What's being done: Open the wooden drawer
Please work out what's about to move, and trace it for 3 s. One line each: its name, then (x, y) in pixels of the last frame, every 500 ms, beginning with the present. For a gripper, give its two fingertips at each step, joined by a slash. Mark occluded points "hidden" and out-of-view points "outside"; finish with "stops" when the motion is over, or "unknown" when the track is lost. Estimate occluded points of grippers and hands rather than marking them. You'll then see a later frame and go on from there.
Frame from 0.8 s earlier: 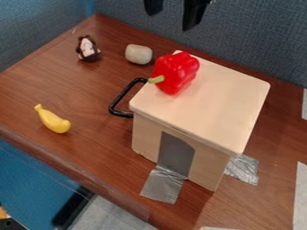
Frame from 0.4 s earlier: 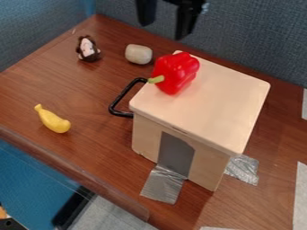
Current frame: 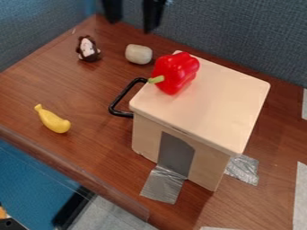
wooden drawer with red front and black handle: (187, 122) (187, 122) (187, 122) (187, 122) (175, 117) (155, 109) (143, 104)
black robot gripper: (114, 22)/(148, 32) (103, 60)/(134, 71) (97, 86)/(123, 97) (101, 95)/(120, 103) (96, 101)/(103, 103) (75, 93)/(82, 95) (62, 88)/(69, 91)

